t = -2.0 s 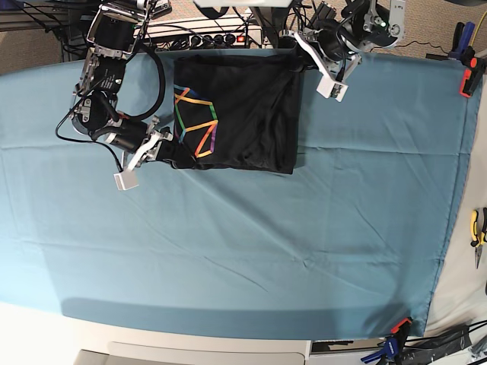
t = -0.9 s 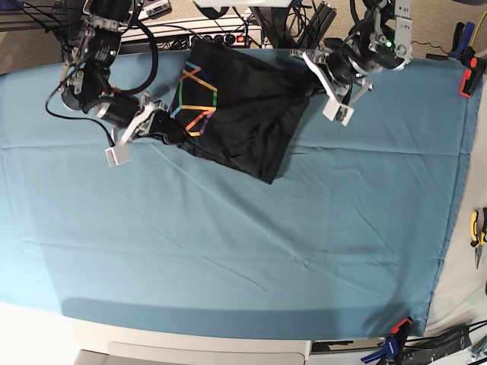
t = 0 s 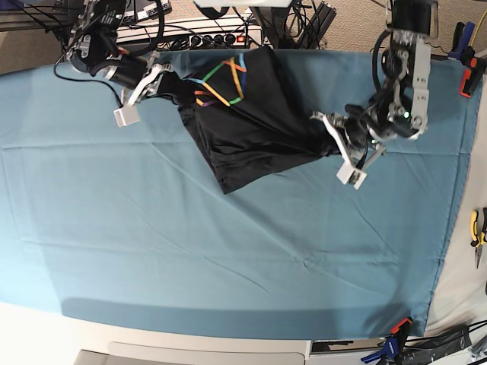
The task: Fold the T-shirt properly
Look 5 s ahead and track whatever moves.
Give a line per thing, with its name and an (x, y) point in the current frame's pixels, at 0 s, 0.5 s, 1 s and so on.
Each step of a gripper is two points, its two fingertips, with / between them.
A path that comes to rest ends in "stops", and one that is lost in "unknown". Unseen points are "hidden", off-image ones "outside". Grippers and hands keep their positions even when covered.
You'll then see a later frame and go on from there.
black T-shirt with multicolored line print: (250, 122) (258, 123) (259, 125) (256, 128) (258, 127) stops
robot's left gripper: (324, 153)/(322, 152) (296, 171)/(294, 170) (304, 183)/(301, 182) (307, 184)/(304, 182) (323, 192)/(308, 182) (319, 190)/(313, 186) (347, 206)/(338, 203) (351, 198)/(340, 193) (352, 186)/(341, 181) stops
robot's right gripper: (195, 92)/(193, 93) (238, 85)/(236, 86) (237, 84)/(235, 85) (227, 87)/(225, 88) (214, 101)/(208, 103) (216, 120)/(215, 120) (231, 122)/(231, 122) (273, 122)/(273, 122) (238, 120)/(237, 120) (214, 146)/(214, 146) (222, 131)/(222, 131)

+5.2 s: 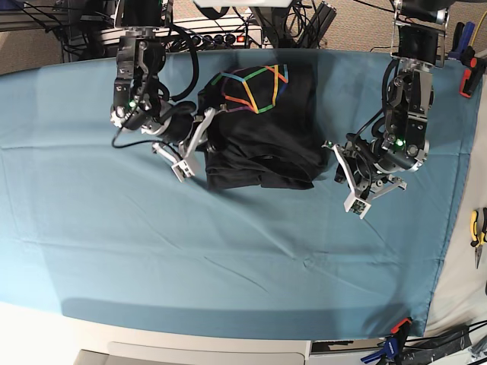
robot's left gripper: (352, 186)/(341, 181) (351, 173)/(340, 168) (369, 172)/(368, 172) (353, 130)/(352, 130) (344, 121)/(344, 121) (345, 122)/(345, 122) (336, 119)/(336, 119) (264, 90)/(264, 89) (277, 94)/(276, 94) (279, 92)/(278, 91) (303, 85)/(302, 85)
robot's right gripper: (222, 139)/(221, 139) (190, 192)/(190, 193) (116, 188)/(116, 188) (165, 144)/(165, 144) (295, 115)/(295, 116) (276, 93)/(276, 93) (238, 88)/(237, 88) (254, 90)/(254, 90) (248, 129)/(248, 129) (251, 136)/(250, 137) (242, 155)/(242, 156)

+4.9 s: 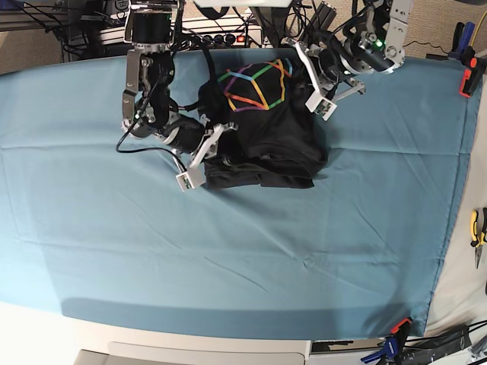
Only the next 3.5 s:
robot's left gripper: (299, 85)/(299, 85) (303, 82)/(303, 81) (316, 74)/(316, 74) (364, 94)/(364, 94) (398, 102)/(398, 102) (424, 65)/(424, 65) outside (361, 2)/(361, 2)
robot's right gripper: (243, 153)/(242, 153) (235, 159)/(235, 159) (210, 166)/(210, 166) (204, 167)/(204, 167) (147, 189)/(147, 189) (75, 105)/(75, 105) (92, 23)/(92, 23) outside

